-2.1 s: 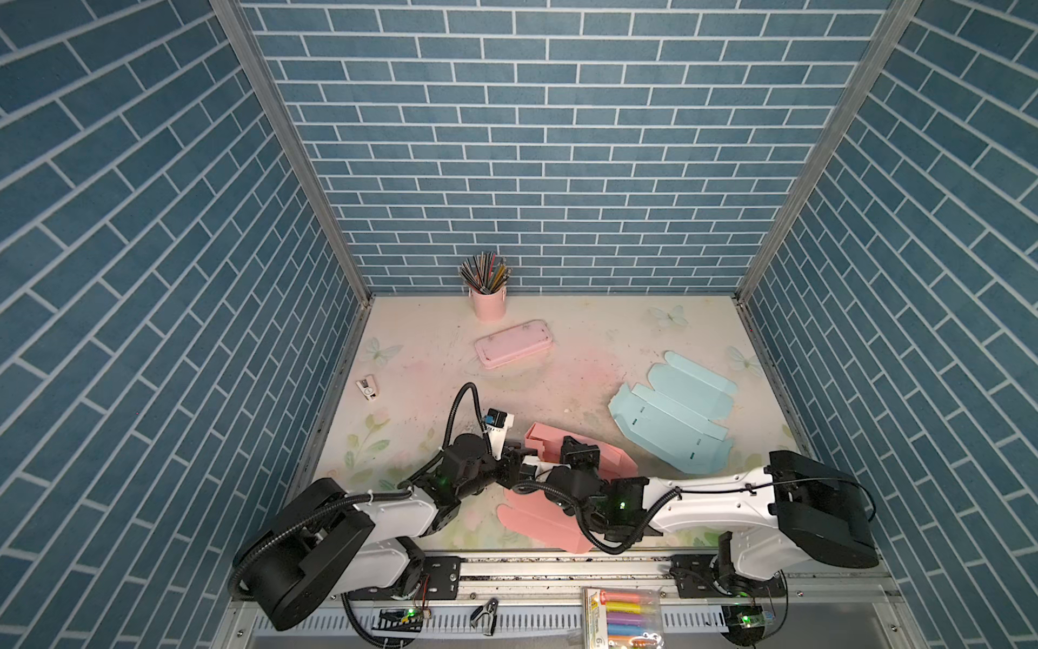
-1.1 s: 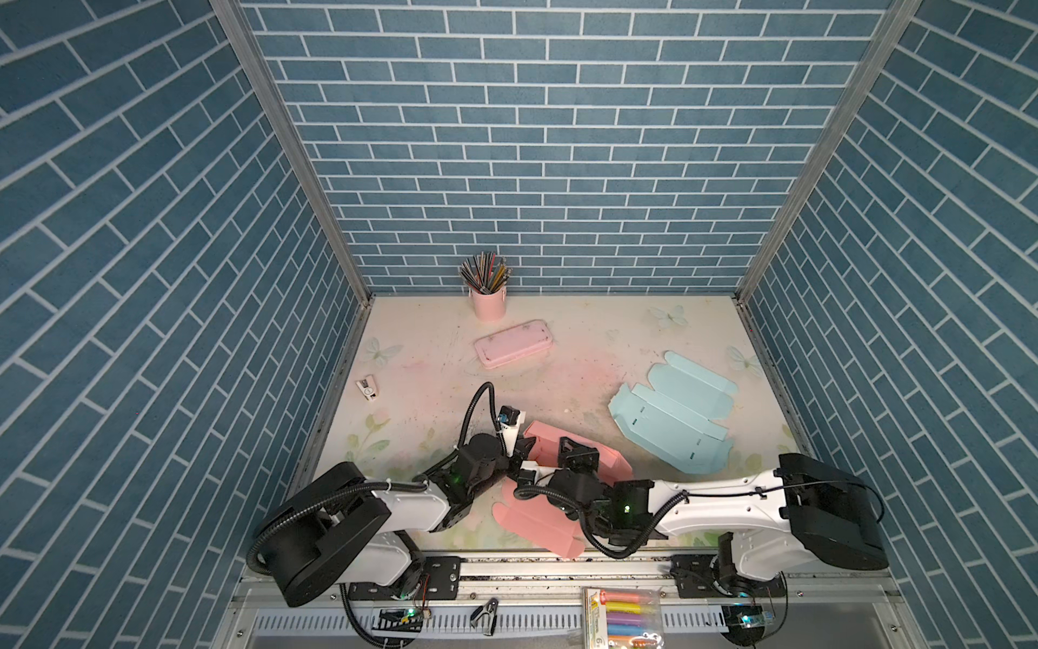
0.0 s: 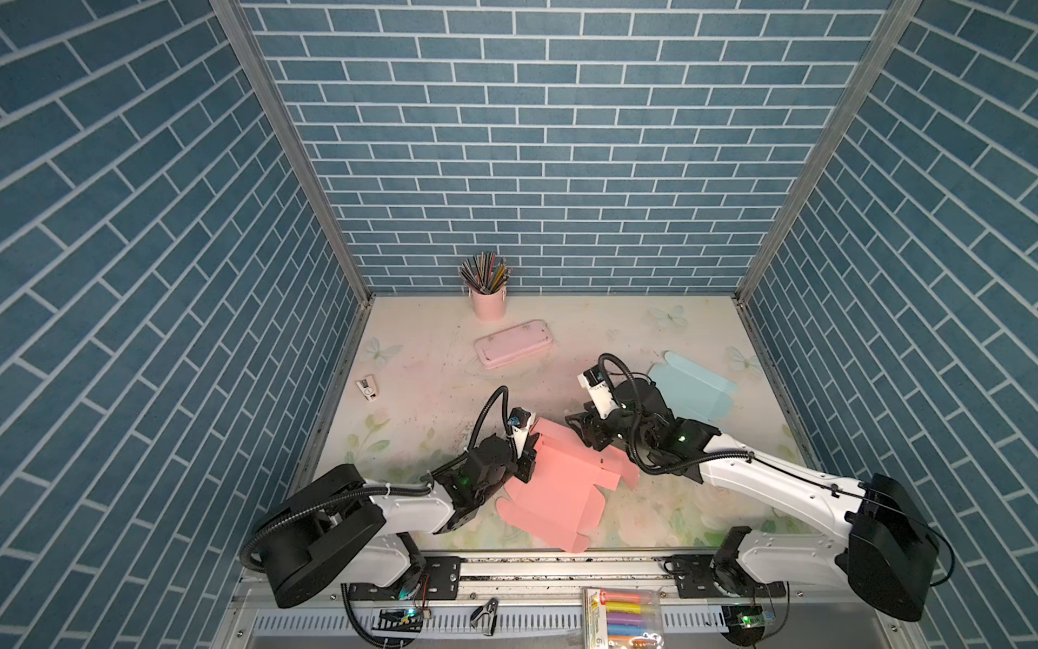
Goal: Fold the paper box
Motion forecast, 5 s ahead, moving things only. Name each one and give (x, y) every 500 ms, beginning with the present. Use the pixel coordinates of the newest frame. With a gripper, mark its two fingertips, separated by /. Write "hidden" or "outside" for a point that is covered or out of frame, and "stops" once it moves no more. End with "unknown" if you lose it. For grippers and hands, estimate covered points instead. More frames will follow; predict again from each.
robot's right gripper: (567, 418)/(585, 406) (560, 425)/(573, 418) (555, 429)/(567, 423) (553, 435)/(563, 430) (549, 439)/(558, 434) (549, 441)/(558, 436) (550, 441)/(559, 437) (548, 443)/(557, 439) (564, 429)/(576, 426) (563, 430)/(573, 426) (558, 437)/(568, 434)

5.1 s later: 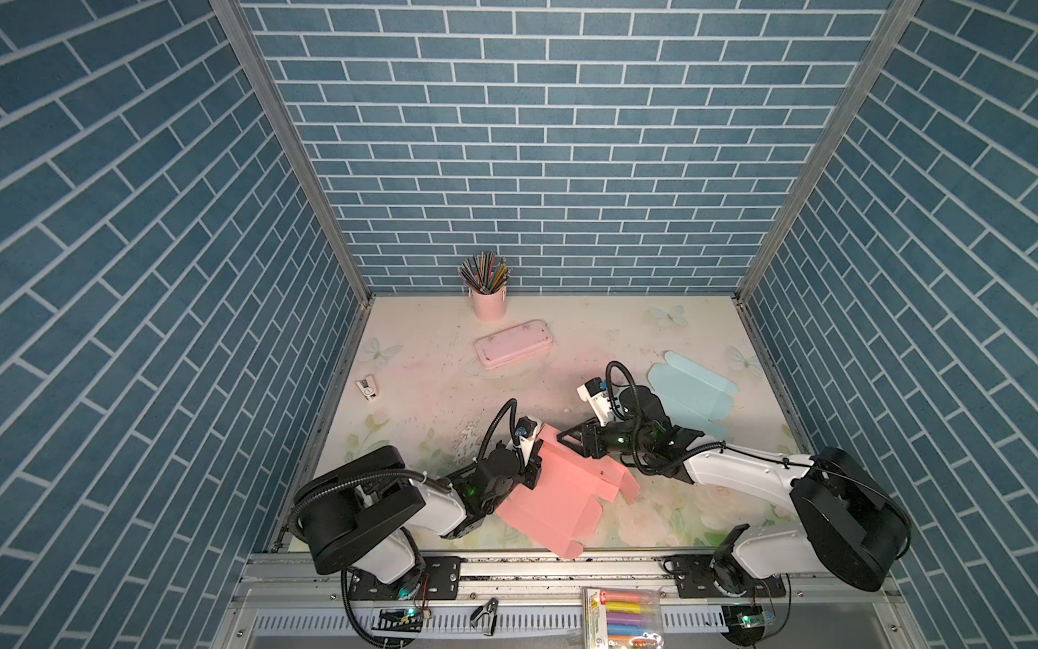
pink paper box: (563, 488) (561, 490) (556, 472) (543, 462) (542, 462) (540, 452) (538, 439) stops
robot's left gripper: (539, 439)/(542, 441) (539, 439)/(541, 440) (523, 427)/(525, 428) (510, 420)/(512, 421) (509, 420)/(511, 420) (510, 416)/(512, 417) (496, 407)/(498, 407) stops
robot's right gripper: (558, 438)/(567, 434) (560, 440)/(569, 436) (591, 399)/(592, 398) (589, 413)/(590, 413) (582, 427)/(582, 426) (573, 422)/(573, 422) (586, 421)/(586, 421) (592, 428)/(592, 428) (577, 421)/(577, 420) stops

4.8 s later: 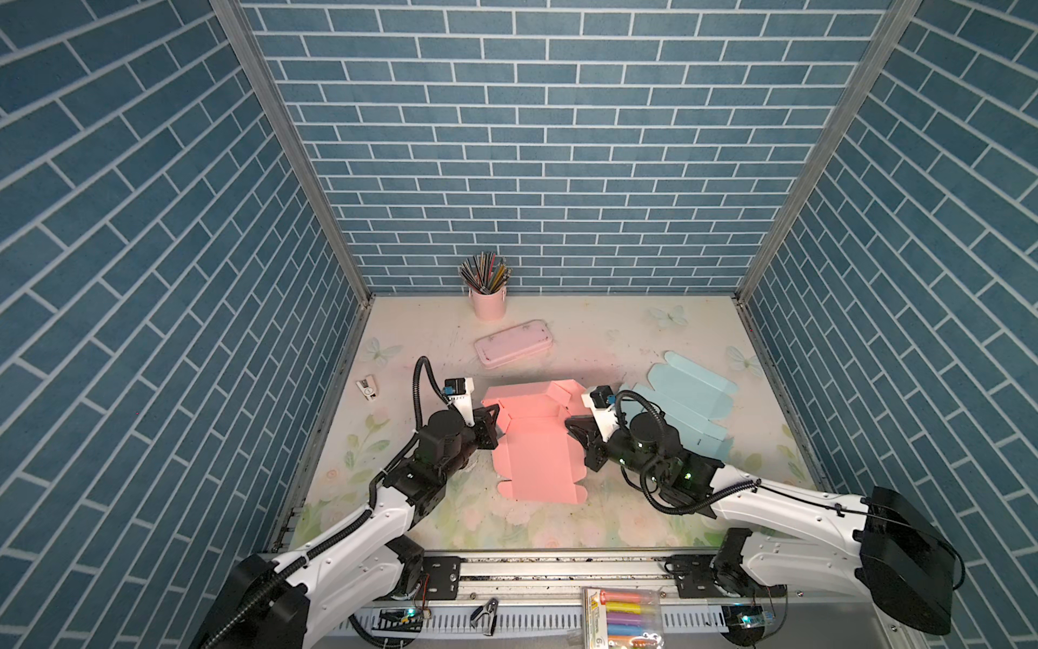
robot's right gripper: (567, 423)/(567, 423) (597, 402)/(598, 401) (598, 412)/(602, 408) (579, 429)/(582, 425) (565, 427)/(567, 423) (548, 419)/(556, 411) (551, 415)/(562, 406) (554, 408)/(565, 400) (559, 401)/(565, 397) (562, 395)/(565, 393) (565, 395)/(567, 394)

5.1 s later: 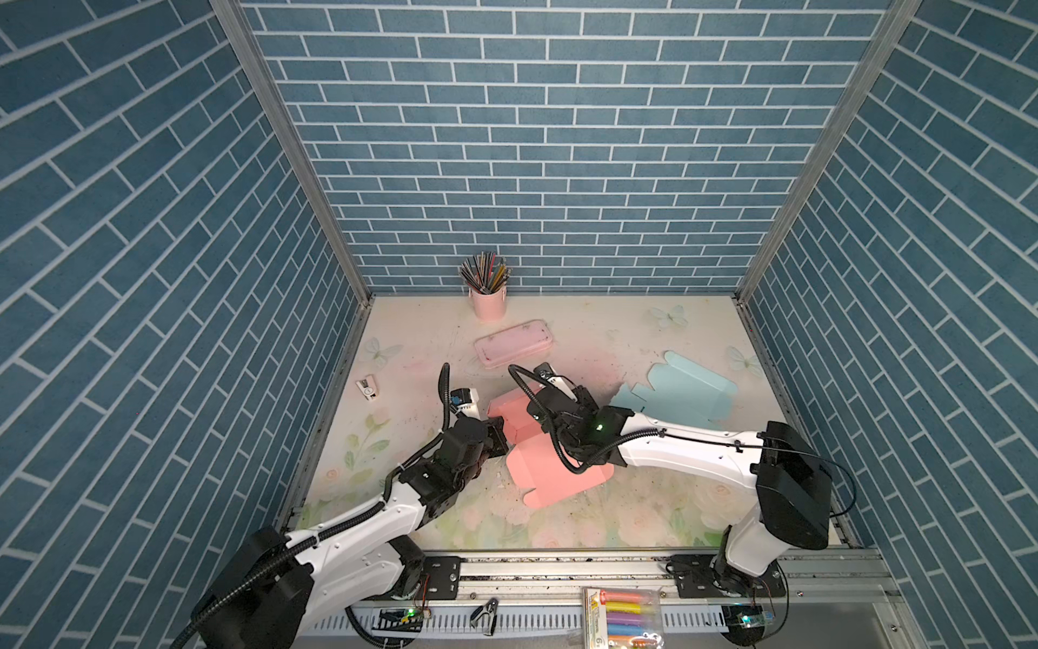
robot's right gripper: (565, 395)/(568, 393) (564, 393)/(566, 392) (560, 393)/(565, 390) (562, 393)/(564, 392) (557, 396)/(565, 391) (560, 396)/(566, 393) (561, 388)/(563, 387) (557, 386)/(559, 385) (556, 390)/(560, 387) (545, 396)/(560, 386) (562, 390)/(587, 375)

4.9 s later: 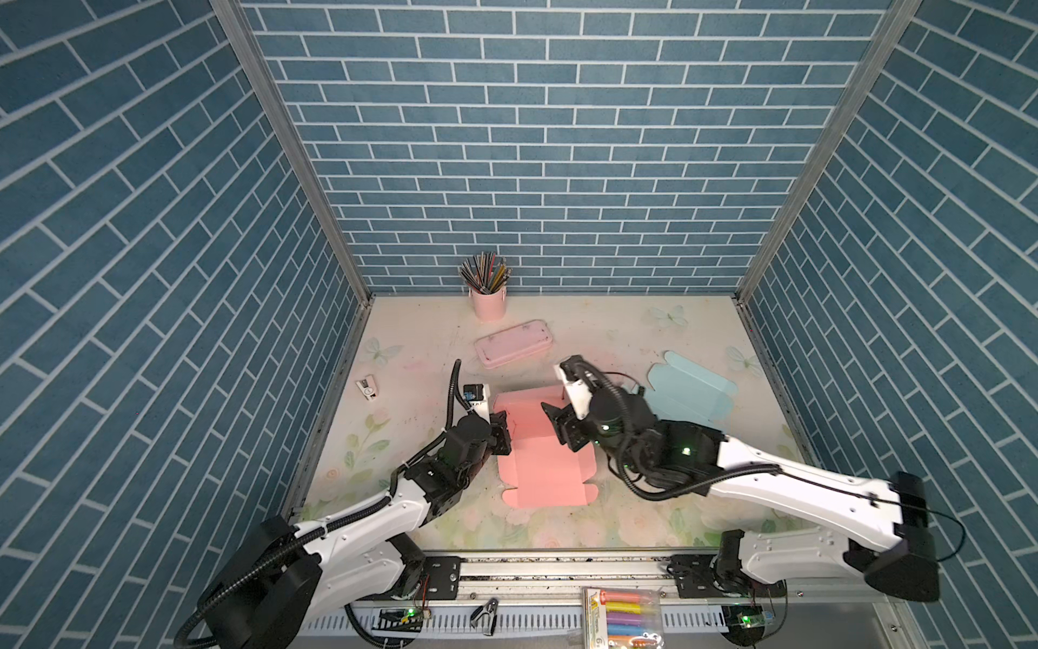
pink paper box: (543, 446) (556, 467) (542, 477) (536, 478) stops
robot's left gripper: (503, 414)/(505, 414) (531, 418)/(533, 418) (528, 425)/(530, 426) (525, 423)/(531, 426) (523, 425)/(534, 430) (515, 432)/(527, 436) (499, 424)/(513, 427) (497, 418)/(515, 421) (481, 419)/(514, 419) stops
robot's right gripper: (545, 402)/(572, 384) (551, 406)/(571, 394) (536, 427)/(551, 418) (535, 432)/(549, 424) (545, 438)/(563, 428) (546, 441)/(564, 429) (548, 434)/(564, 425) (550, 435)/(567, 427) (542, 438)/(568, 426) (541, 454)/(568, 439) (540, 454)/(565, 443)

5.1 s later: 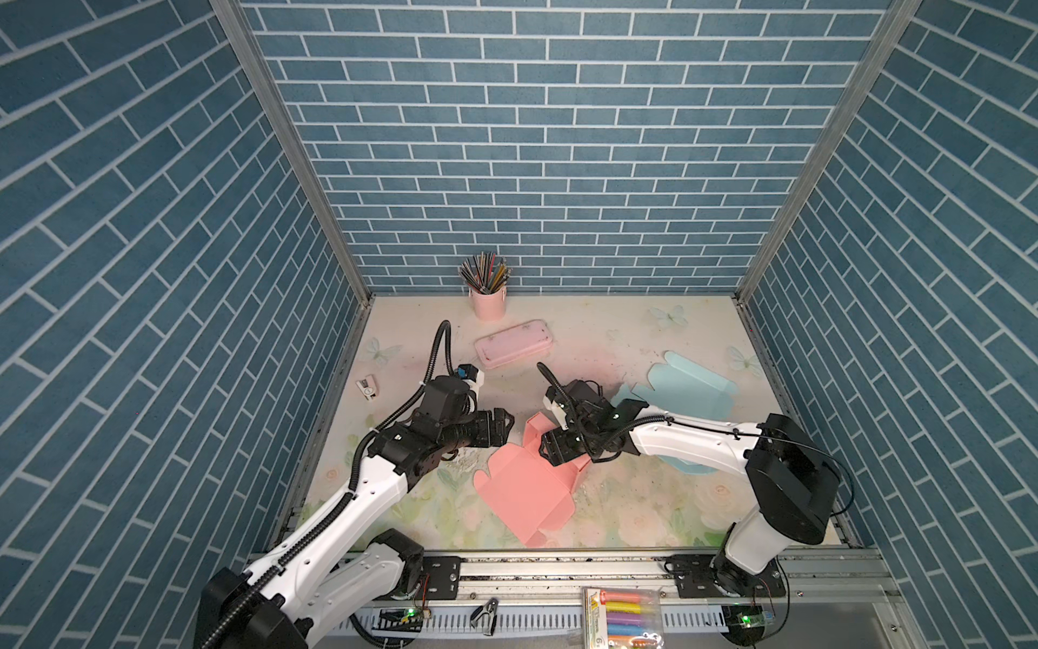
pink paper box: (534, 480) (538, 470) (543, 459) (543, 458) (542, 456) (545, 453) (542, 449) stops
robot's left gripper: (479, 419)/(513, 420) (481, 418)/(514, 416) (482, 427)/(513, 422) (488, 428)/(518, 421) (481, 433)/(510, 428) (480, 452)/(508, 445) (479, 454)/(508, 446) (482, 461)/(509, 451) (492, 453)/(515, 444) (494, 450)/(508, 443) (496, 448)/(500, 446)
robot's right gripper: (542, 451)/(566, 441) (557, 449)/(577, 443) (564, 451)/(580, 447) stops

